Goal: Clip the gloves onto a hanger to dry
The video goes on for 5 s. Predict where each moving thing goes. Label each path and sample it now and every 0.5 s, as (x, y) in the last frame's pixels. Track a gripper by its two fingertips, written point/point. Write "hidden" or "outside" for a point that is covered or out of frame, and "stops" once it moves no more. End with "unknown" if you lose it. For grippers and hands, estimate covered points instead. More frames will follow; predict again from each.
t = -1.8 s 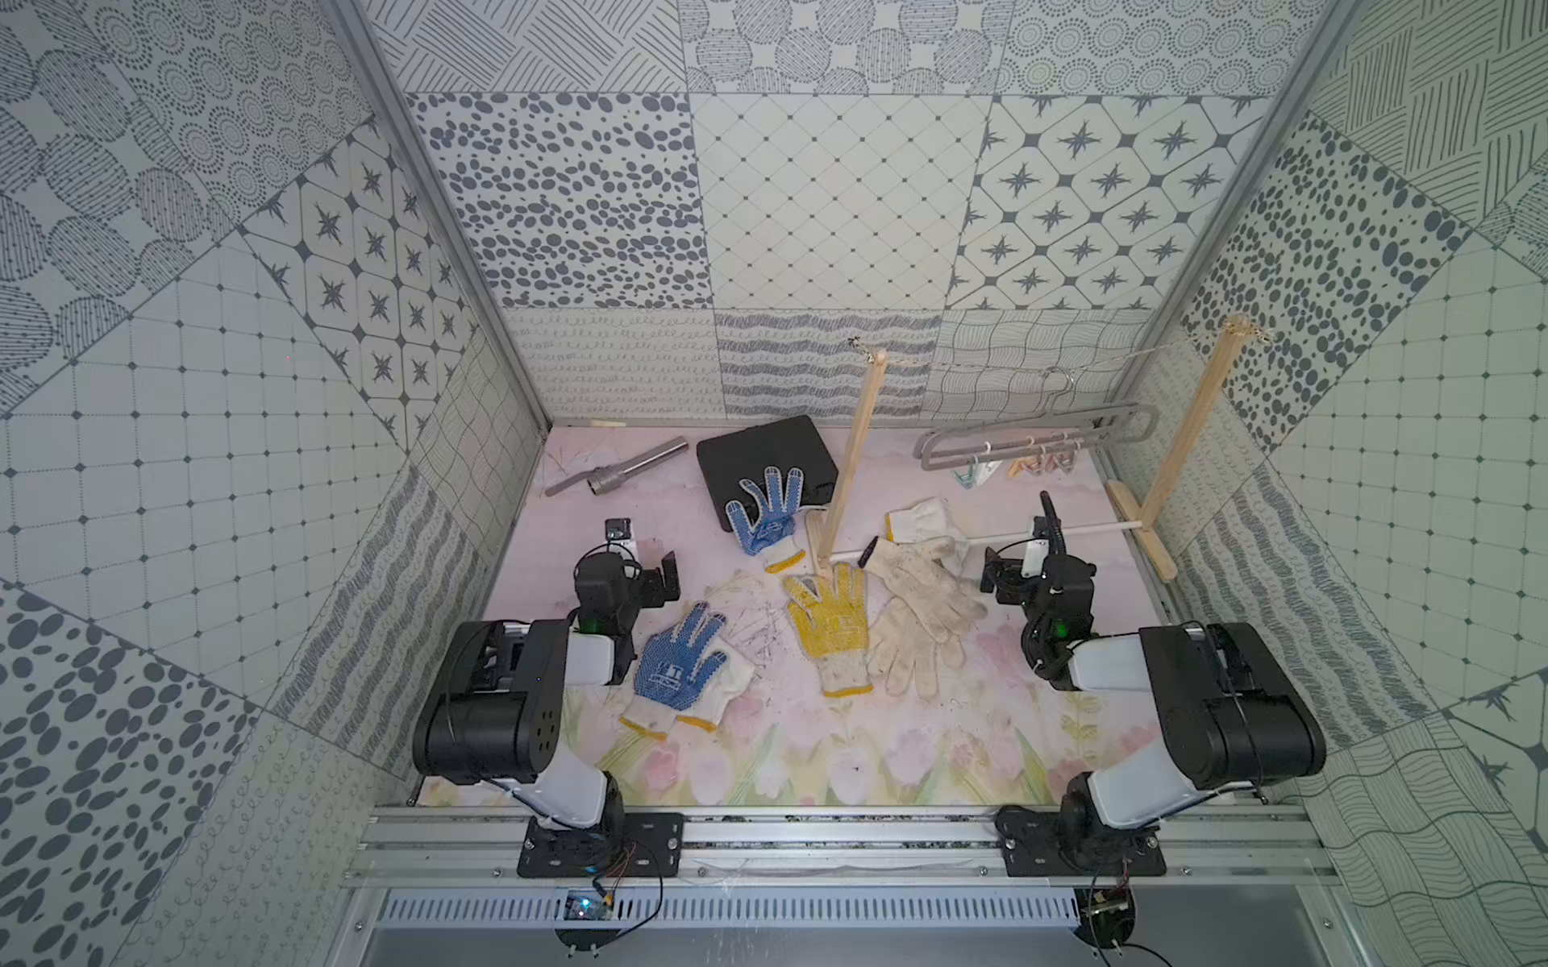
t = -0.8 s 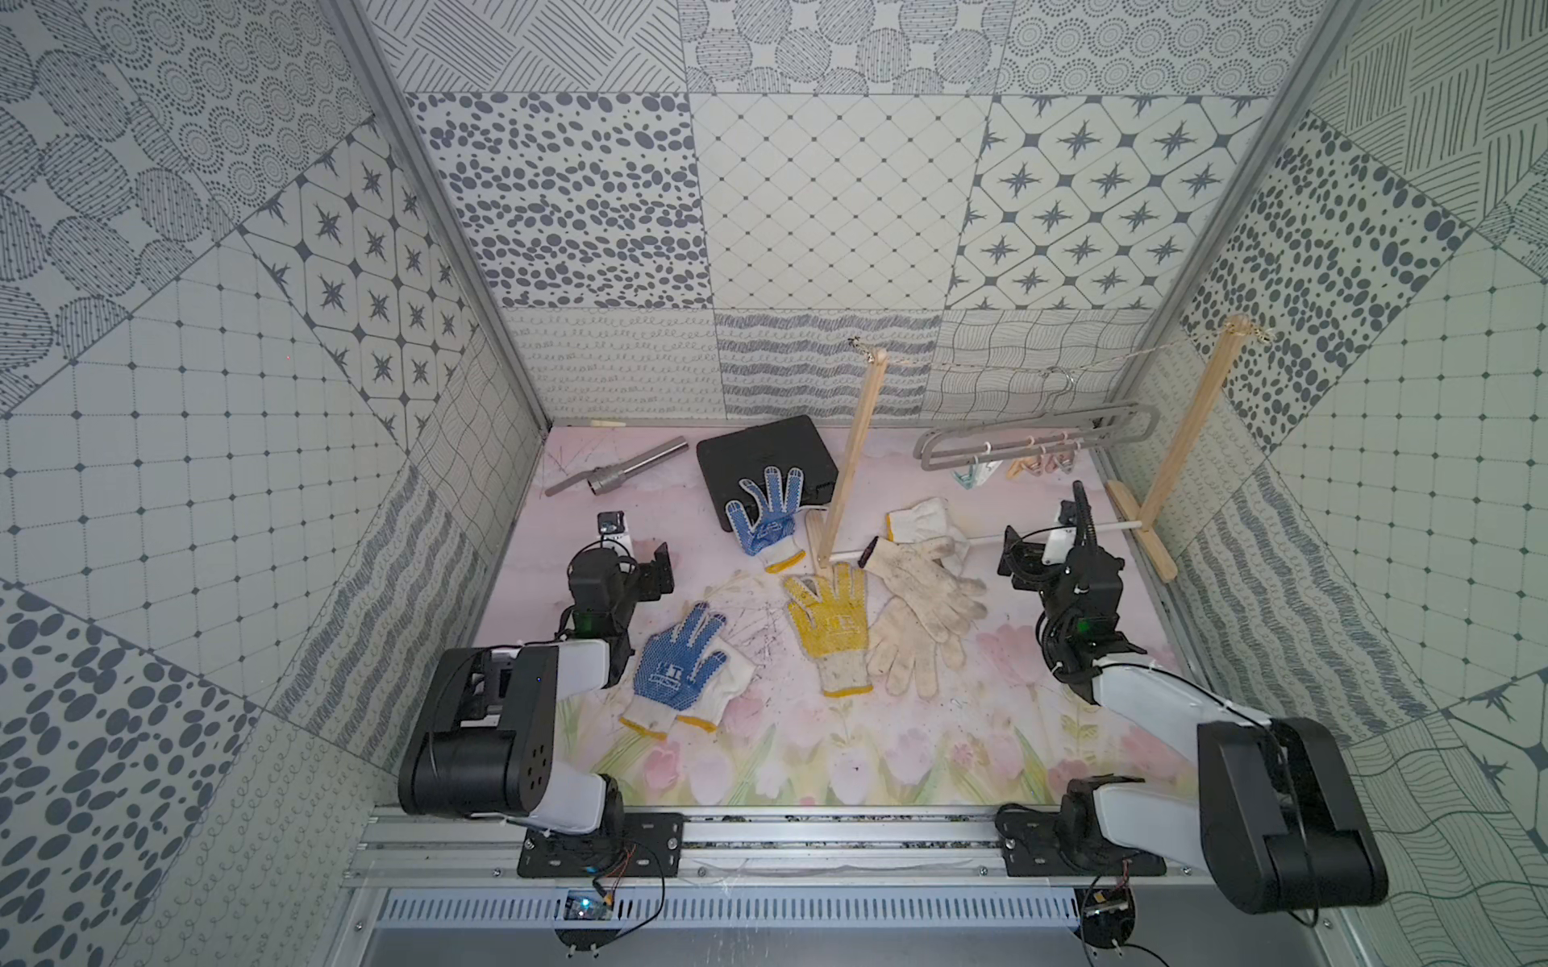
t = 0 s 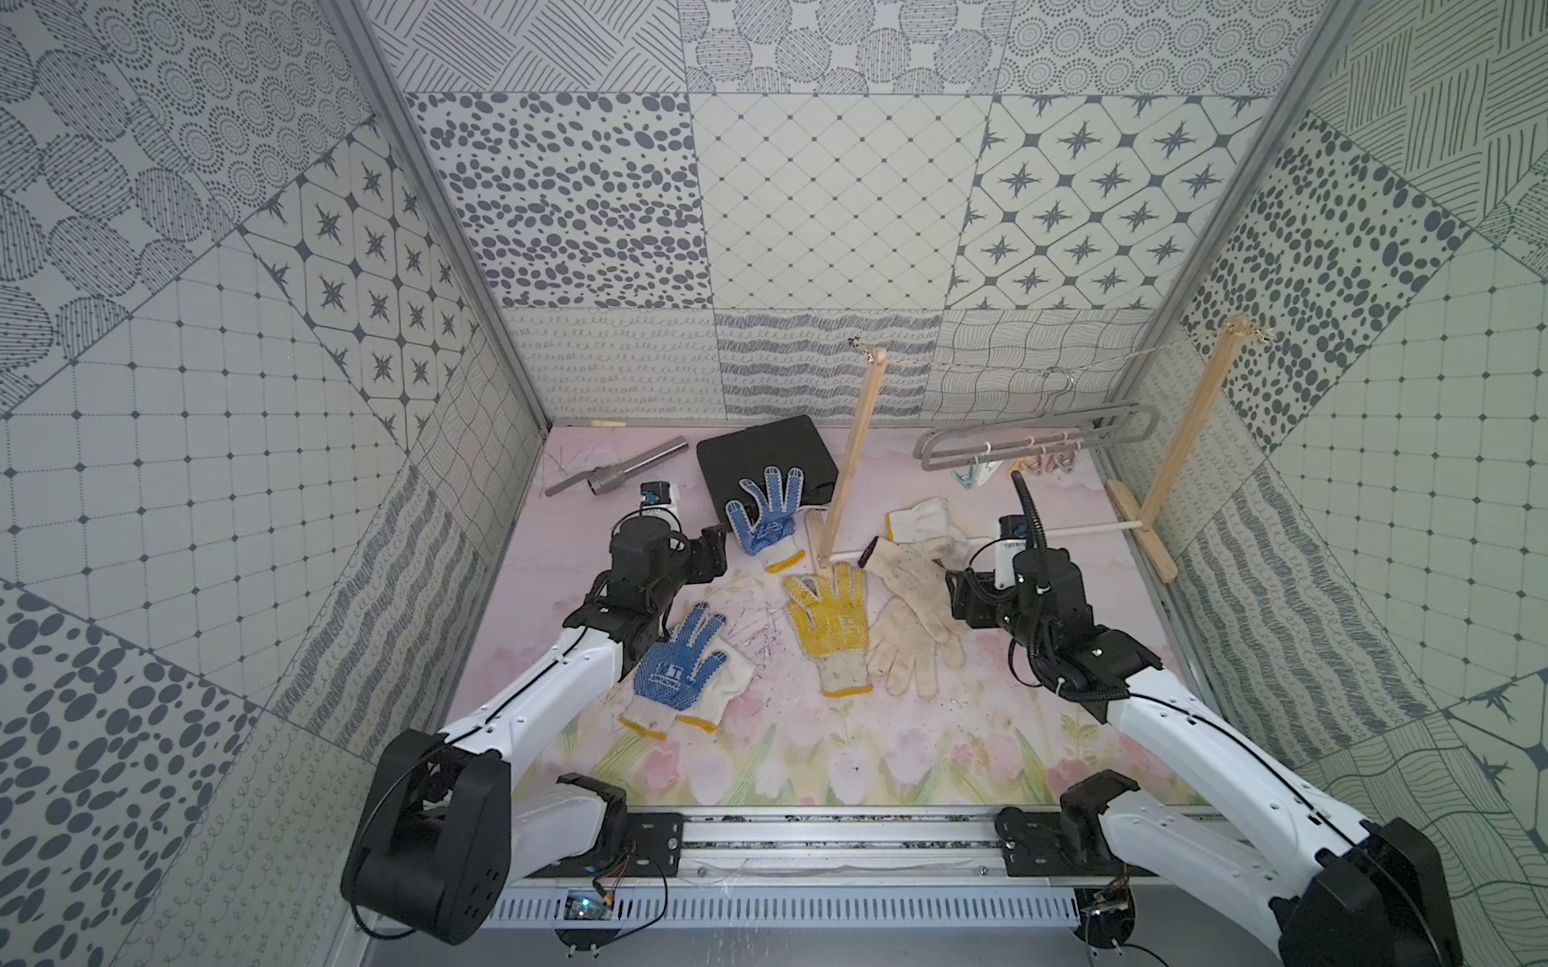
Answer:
yellow and white work glove: (830, 629) (830, 629) (830, 629) (830, 629) (830, 629) (830, 629) (830, 629) (831, 631) (850, 638) stops
left gripper: (721, 532)/(721, 566) (759, 558)/(750, 592) (770, 574)/(756, 607) (776, 584)/(759, 617) (775, 587)/(759, 621) (774, 591)/(757, 625) (774, 592)/(757, 626) (783, 586)/(761, 623) (791, 565)/(798, 604) (822, 548)/(844, 598) (846, 562)/(857, 617)
right gripper: (948, 573)/(953, 609) (883, 629)/(897, 665) (851, 651)/(870, 689) (823, 669)/(847, 706) (810, 678)/(835, 715) (812, 686)/(832, 720) (818, 691)/(833, 715) (839, 662)/(846, 675) (874, 625)/(877, 635) (879, 612)/(882, 622) (872, 598)/(874, 608)

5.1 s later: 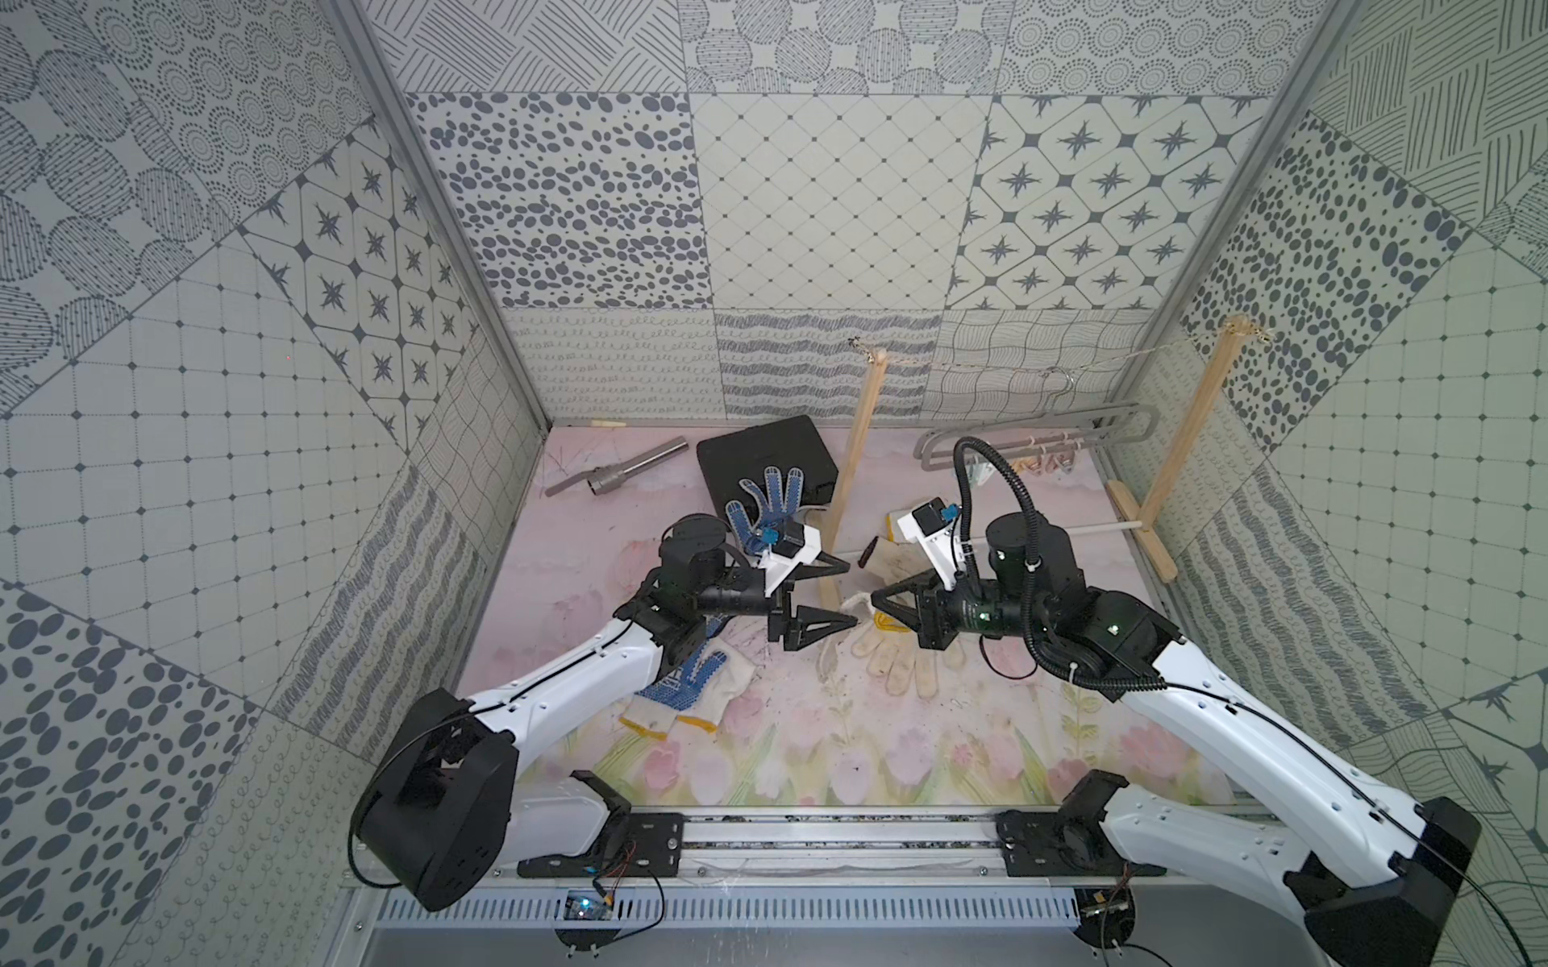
yellow and white work glove: (859, 633) (857, 627) (858, 624) (861, 621) (863, 619) (882, 607) (928, 595) (975, 575) (988, 569) stops
left gripper: (849, 566)/(859, 621) (863, 592)/(865, 609) (871, 594)/(871, 605) (877, 591)/(878, 602) (883, 587)/(885, 600) (875, 571)/(891, 614) (877, 524)/(908, 564) (913, 491)/(937, 499) (923, 491)/(947, 492) (925, 490)/(953, 496) (927, 483)/(962, 497)
right gripper: (871, 595)/(873, 604) (869, 593)/(871, 602) (874, 592)/(876, 601) (881, 591)/(883, 599) (888, 590)/(890, 597) (910, 584)/(912, 593) (963, 573)/(965, 583) (1015, 549)/(1018, 559) (1029, 541)/(1031, 550) stops

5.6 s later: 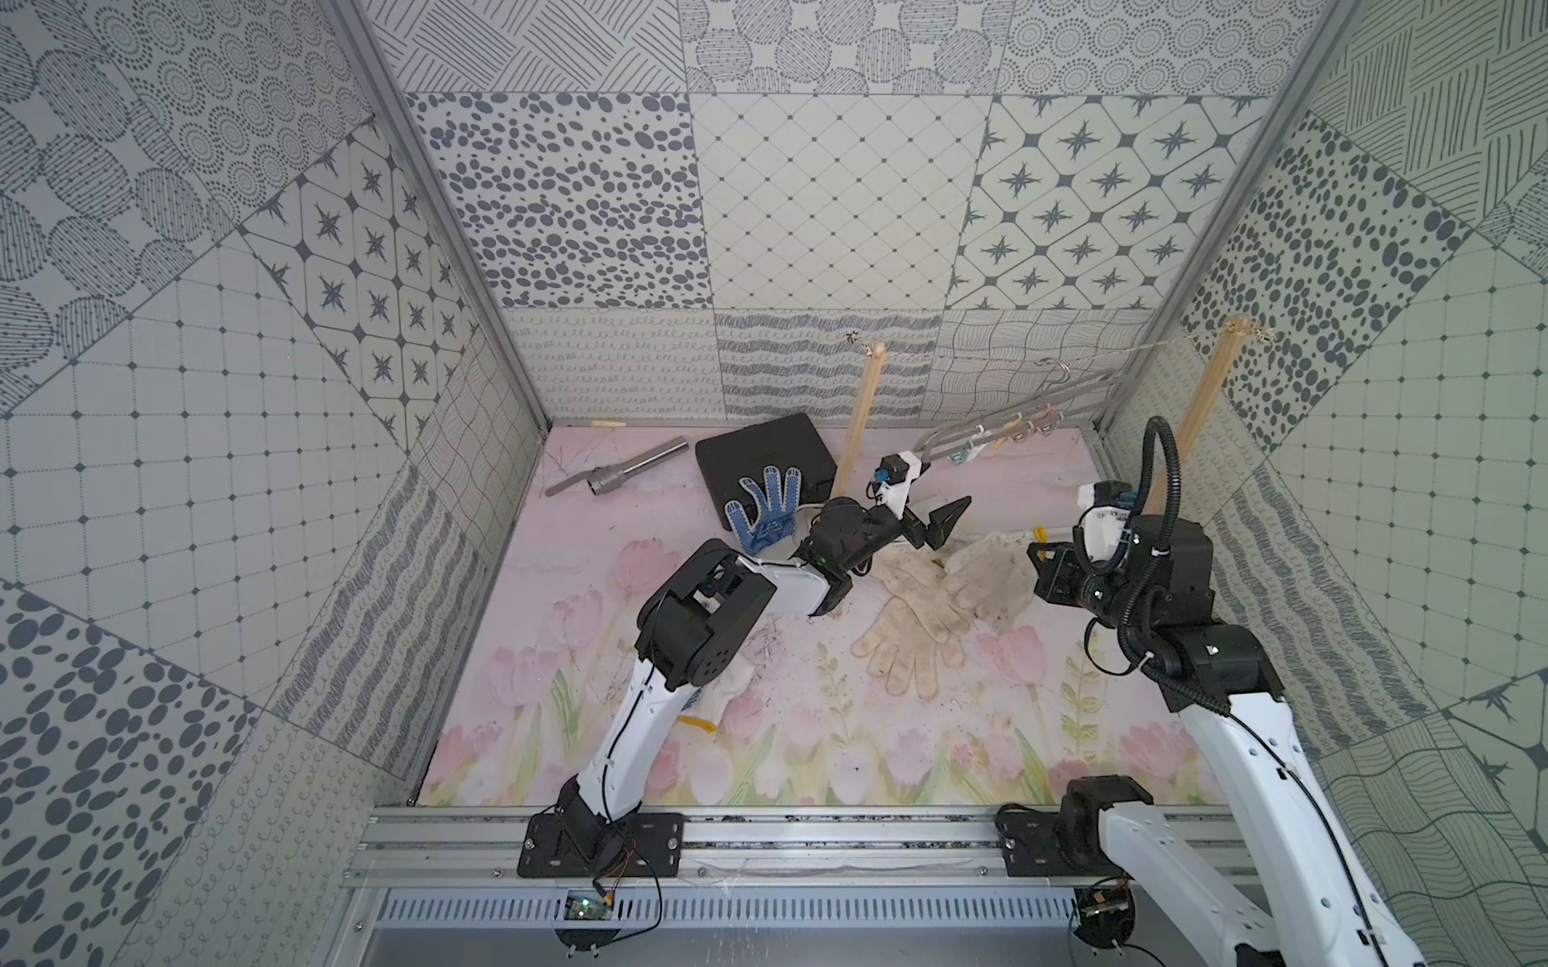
yellow and white work glove: (989, 573) (991, 573) (990, 573) (992, 573) (990, 574) (980, 576) (970, 578) (951, 571) (935, 566) (926, 571) (917, 586)
grey clip hanger: (1023, 416) (1029, 420) (1036, 432) (1038, 439) (1036, 441) (1033, 444) (1030, 447) (1028, 443) (1024, 441) stops
left gripper: (929, 476)/(972, 498) (942, 470)/(983, 493) (954, 464)/(992, 486) (965, 468)/(986, 483) (974, 473)/(980, 483) (977, 472)/(982, 482) (980, 471)/(984, 481) (973, 466)/(976, 476) (966, 463)/(969, 473) (960, 471)/(964, 480) (954, 480)/(956, 488)
right gripper: (1028, 546)/(1030, 556) (1029, 546)/(1032, 556) (1029, 546)/(1031, 556) (1031, 546)/(1033, 556) (1029, 547)/(1031, 556) (1019, 548)/(1021, 557) (1009, 549)/(1011, 558) (990, 541)/(992, 549) (973, 532)/(975, 540) (961, 533)/(963, 542) (947, 554)/(949, 561)

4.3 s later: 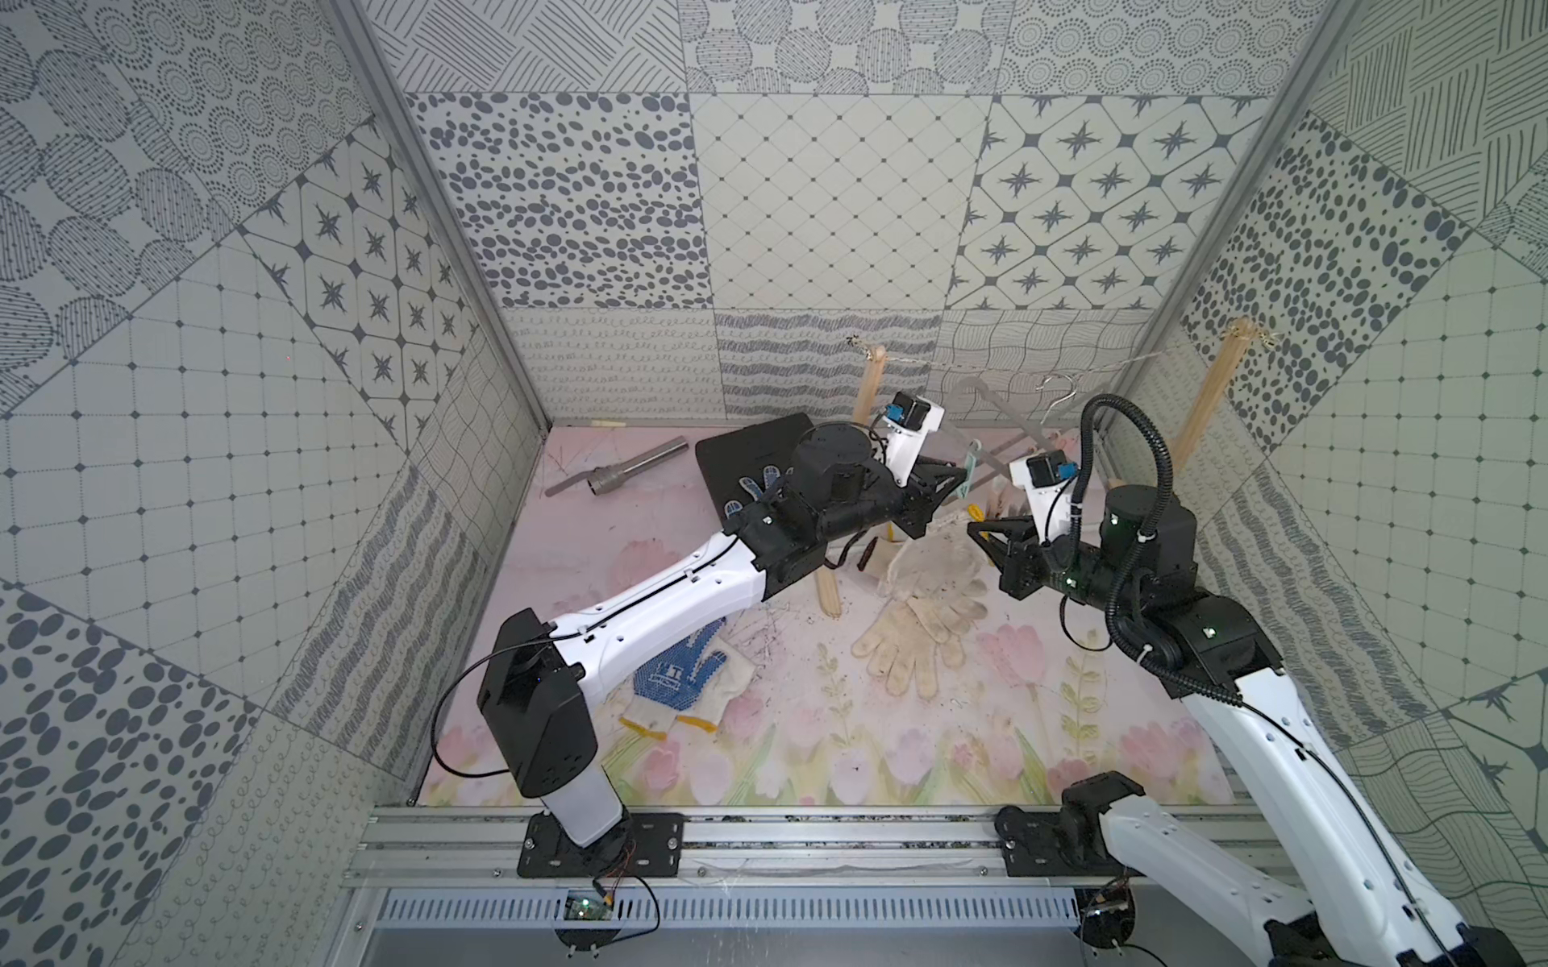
yellow and white work glove: (931, 566) (919, 580) (914, 595) (917, 602) (922, 611) (931, 622) (942, 624) (950, 635) stops
right gripper: (967, 525)/(970, 534) (951, 546)/(953, 554) (941, 566)/(943, 573) (944, 570)/(946, 579) (950, 576)/(953, 586) (960, 586)/(962, 597) (958, 569)/(972, 604) (960, 547)/(989, 563) (960, 529)/(984, 516) (948, 509)/(974, 495) (946, 505)/(970, 493)

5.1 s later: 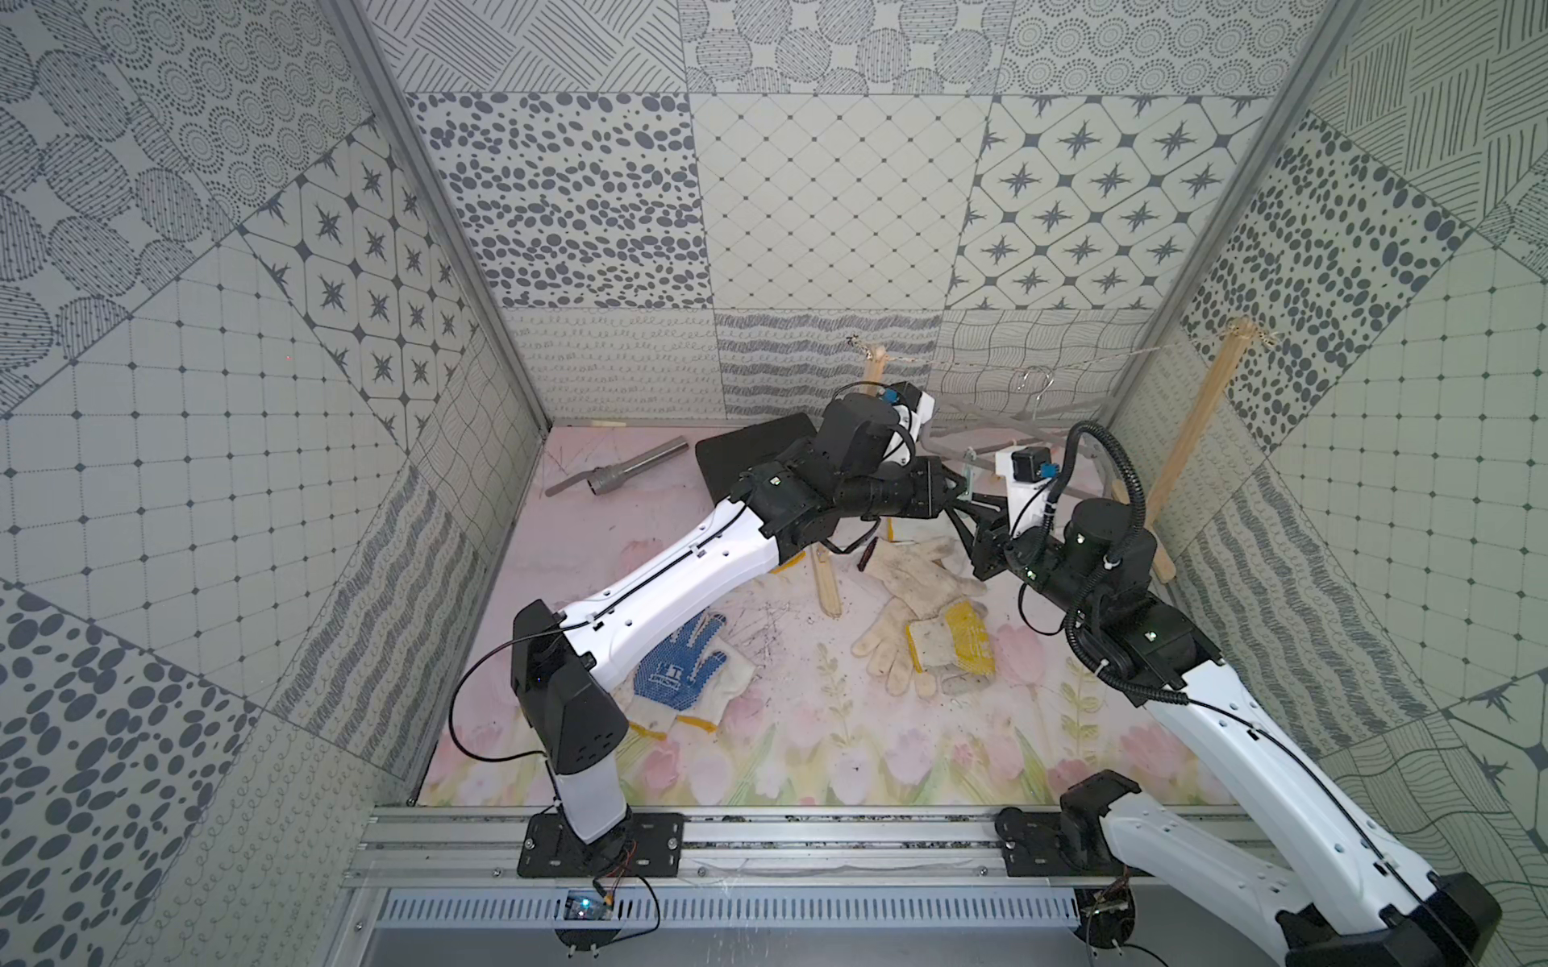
left gripper: (967, 476)/(967, 488) (975, 481)/(975, 505) (983, 474)/(985, 499) (992, 467)/(995, 493) (1000, 463)/(1005, 487) stops
right gripper: (946, 505)/(970, 493) (951, 500)/(970, 491) (962, 502)/(979, 494) (973, 504)/(987, 498) (983, 505)/(995, 500) (986, 504)/(998, 499) (987, 502)/(999, 498) (987, 505)/(1000, 501) (990, 531)/(1003, 526) (993, 556)/(1007, 551) (982, 582)/(996, 586)

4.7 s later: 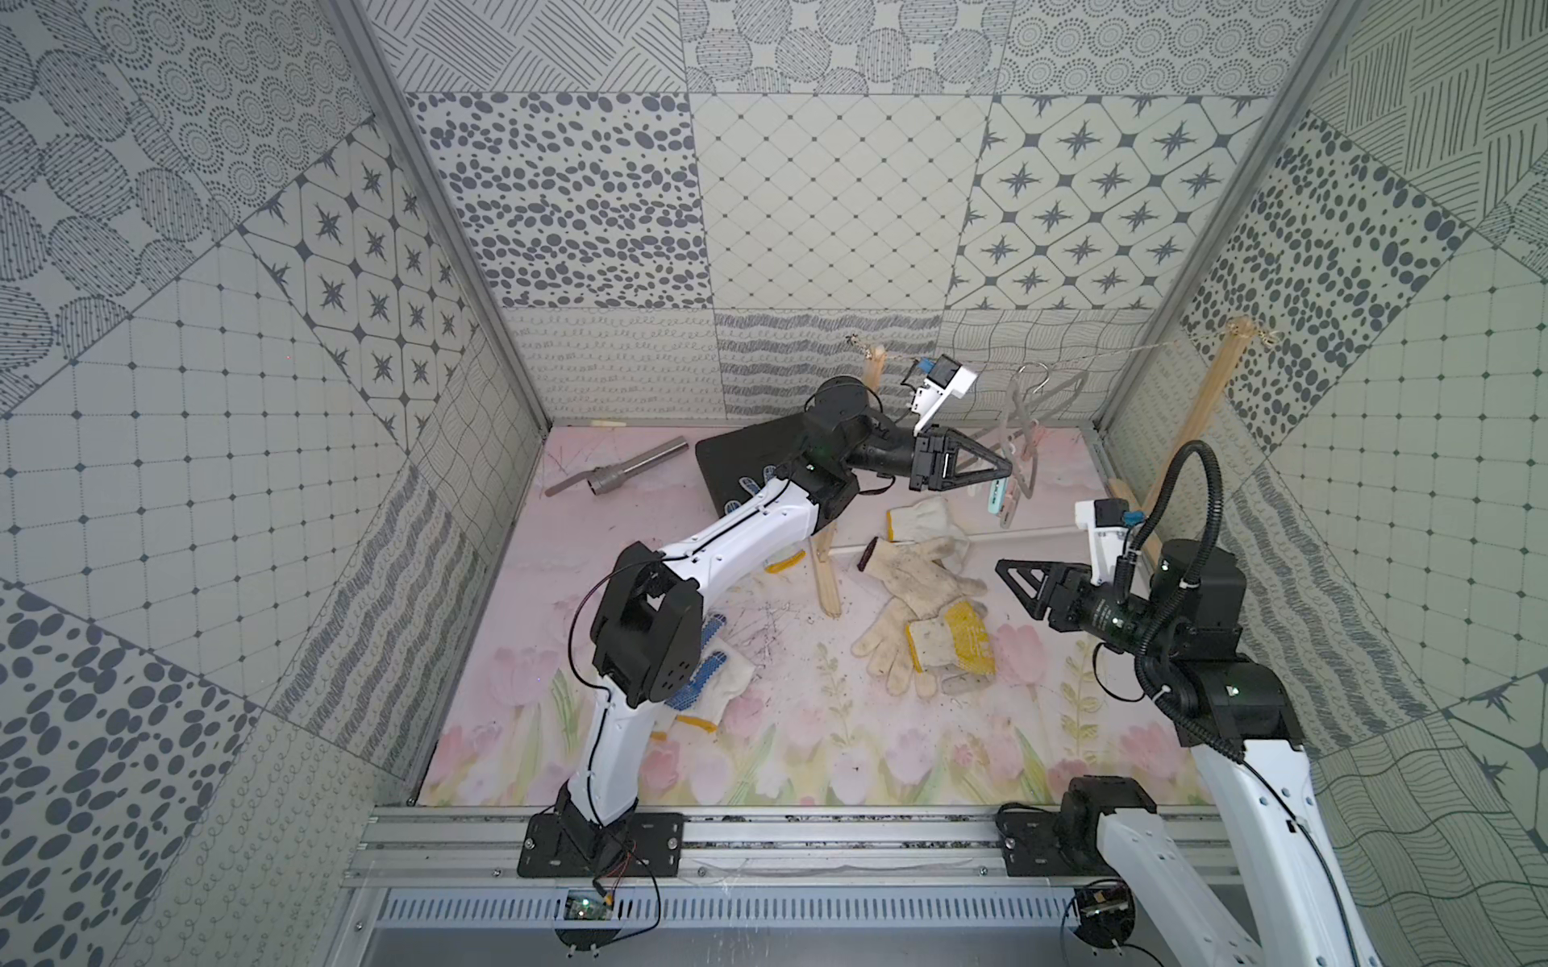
right gripper: (994, 566)/(1009, 561) (975, 594)/(987, 603) (955, 621)/(966, 645) (937, 641)/(948, 674) (931, 642)/(945, 676) (929, 649)/(943, 681) (932, 654)/(943, 679) (933, 659)/(941, 675) (933, 656)/(940, 670) (932, 651)/(939, 664) (952, 638)/(958, 649)

